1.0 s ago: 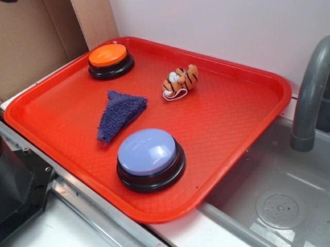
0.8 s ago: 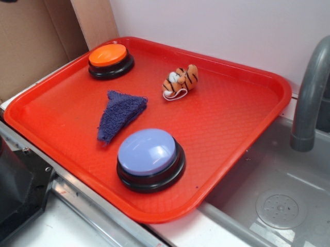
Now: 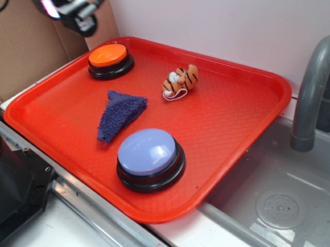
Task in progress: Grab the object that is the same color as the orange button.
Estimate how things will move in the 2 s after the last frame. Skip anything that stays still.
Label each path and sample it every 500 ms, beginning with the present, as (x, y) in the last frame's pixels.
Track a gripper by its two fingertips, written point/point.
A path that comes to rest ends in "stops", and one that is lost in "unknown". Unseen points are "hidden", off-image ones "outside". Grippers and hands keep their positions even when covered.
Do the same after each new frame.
orange striped plush tiger: (180, 82) (180, 82) (180, 82) (184, 75) (179, 76)
robot's right gripper: (61, 17)/(85, 28) (127, 50)/(152, 60) (156, 77)/(178, 87) (173, 80)/(192, 89) (169, 84)/(183, 90)

